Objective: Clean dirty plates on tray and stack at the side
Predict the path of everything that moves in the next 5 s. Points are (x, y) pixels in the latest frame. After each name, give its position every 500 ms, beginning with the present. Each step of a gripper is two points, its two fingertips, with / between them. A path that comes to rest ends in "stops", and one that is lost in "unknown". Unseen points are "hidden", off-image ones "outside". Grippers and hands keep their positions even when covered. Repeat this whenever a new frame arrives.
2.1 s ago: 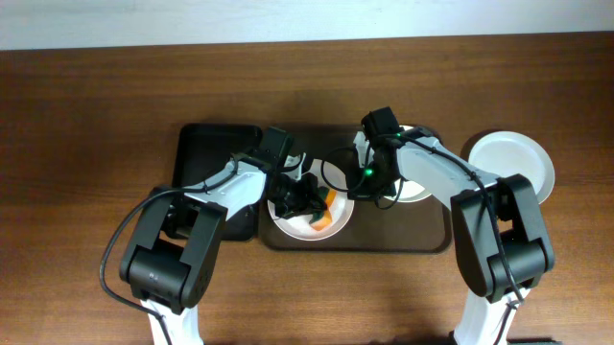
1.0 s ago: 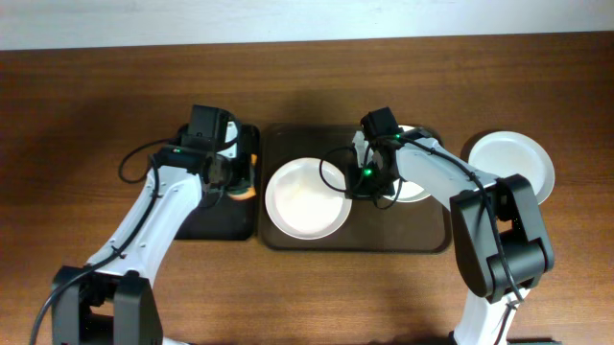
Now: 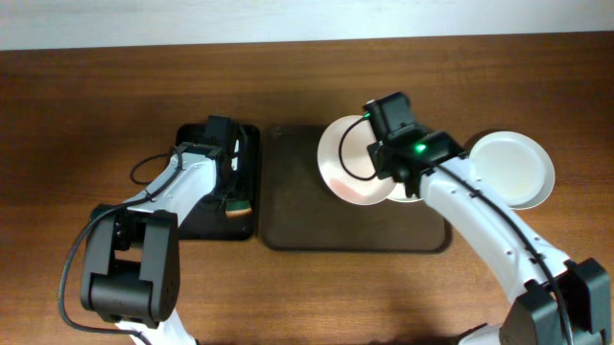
green and orange sponge: (238, 197) (239, 197) (239, 197) (238, 192) (237, 180) stops
pale pink plate: (359, 160) (355, 150) (374, 140) (448, 137) (503, 154) (484, 134) (482, 125) (486, 131) (501, 149) (516, 167) (521, 173)
robot's left gripper: (223, 196)/(248, 193) (225, 181)/(250, 178) (229, 182)/(246, 180) (239, 175)/(239, 175) (219, 179)/(247, 180) (220, 199)/(249, 199) (229, 198)/(241, 199) (220, 198)/(249, 199) (220, 198)/(249, 199) (220, 198)/(249, 199) (226, 201)/(243, 202)
robot's right gripper: (398, 146)/(398, 146) (391, 133)/(391, 133) (402, 132)/(402, 132) (500, 152)/(500, 152) (543, 167)/(550, 176) (504, 154)/(515, 163) (511, 140)/(524, 156) (505, 165)/(506, 166) (535, 198)/(537, 201) (471, 178)/(483, 192) (419, 191)/(436, 198)

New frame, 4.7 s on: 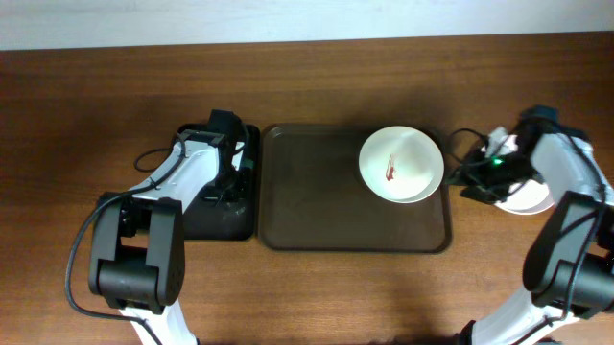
green and orange sponge: (235, 185) (236, 179) (235, 177) (230, 180) (224, 189) (226, 189) (227, 190) (227, 189) (221, 167) (203, 116) (201, 71)
pale green plate: (401, 164) (401, 164) (401, 164) (401, 164) (401, 164) (399, 165) (380, 170) (348, 181) (340, 186) stops
robot's left gripper: (235, 198)/(235, 198) (220, 200)/(242, 201) (217, 167)/(247, 168) (238, 177)/(238, 177) (226, 186)/(226, 186) (231, 186)/(231, 186) (231, 186)/(231, 186) (231, 186)/(231, 186) (222, 154)/(222, 154) (200, 129)/(200, 129) (197, 79)/(197, 79)
robot's right gripper: (444, 182)/(459, 193) (418, 193)/(435, 199) (420, 193)/(438, 200) (418, 193)/(440, 200) (418, 192)/(437, 201) (428, 178)/(436, 184) (426, 180)/(426, 180) (379, 192)/(379, 192) stops

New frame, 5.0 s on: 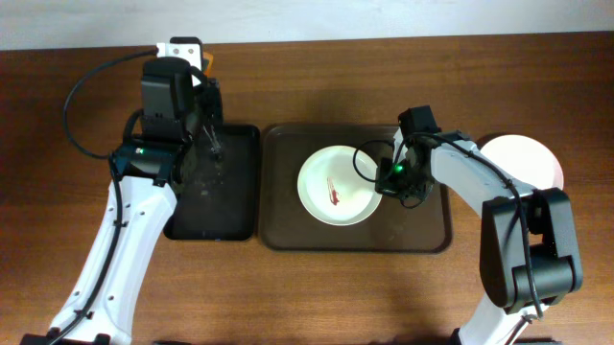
green and orange sponge: (201, 71) (198, 55) (197, 53) (197, 53) (213, 126) (231, 181) (290, 170) (337, 186) (332, 186) (329, 178) (336, 184)
robot's left gripper: (197, 79)/(197, 79) (194, 65)/(194, 65) (193, 63)/(193, 63) (193, 63)/(193, 63) (210, 144)/(210, 144) (231, 179)/(231, 179) (294, 150)/(294, 150) (349, 188)/(349, 188) (326, 181)/(326, 181) (332, 175)/(332, 175) (333, 179)/(333, 179)

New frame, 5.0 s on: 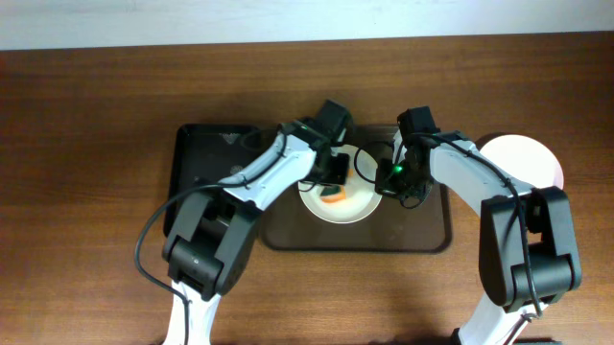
green and orange sponge: (336, 184) (291, 179) (245, 174) (230, 183) stops
pale green plate: (340, 184) (340, 184) (340, 184) (342, 185) (396, 151) (420, 145) (420, 144) (420, 144) (420, 144) (447, 140) (489, 142)
robot's left gripper: (333, 179)/(333, 179) (304, 165)/(304, 165) (239, 150)/(239, 150) (228, 176)/(228, 176) (218, 186)/(244, 184) (232, 194)/(232, 194) (228, 192)/(237, 191) (216, 169)/(251, 166) (235, 173)/(235, 173) (217, 164)/(246, 162) (201, 193)/(246, 191)
robot's right gripper: (380, 193)/(380, 193) (380, 193)/(380, 193) (376, 189)/(383, 190) (383, 188)/(383, 188) (443, 147)/(443, 147) (457, 137)/(458, 137) (455, 135)/(455, 135) (456, 135)/(456, 135) (456, 135)/(456, 135) (470, 137)/(470, 137) (539, 165)/(539, 165)

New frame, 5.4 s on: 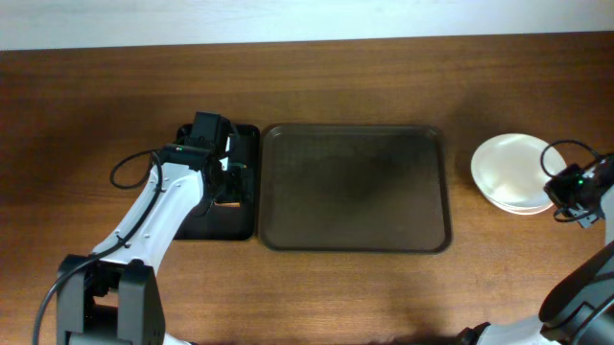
robot's left gripper: (201, 195)/(246, 193) (197, 192)/(243, 190) (167, 209)/(214, 196) (167, 224)/(219, 219) (151, 234)/(208, 231) (151, 234)/(208, 231) (152, 234)/(208, 231) (152, 234)/(208, 231) (152, 234)/(208, 231) (152, 235)/(208, 232) (144, 229)/(196, 221)
robot's right gripper: (553, 197)/(555, 198) (483, 161)/(501, 178) (395, 177)/(438, 176) (422, 197)/(474, 188) (434, 212)/(490, 201) (445, 203)/(504, 192) (427, 209)/(482, 195) (417, 215)/(467, 205) stops

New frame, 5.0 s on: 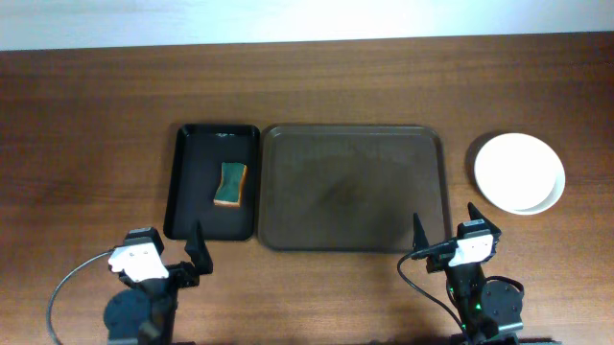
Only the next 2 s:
robot's left gripper: (144, 229)/(196, 221) (147, 217)/(199, 211) (154, 221)/(205, 216) stops

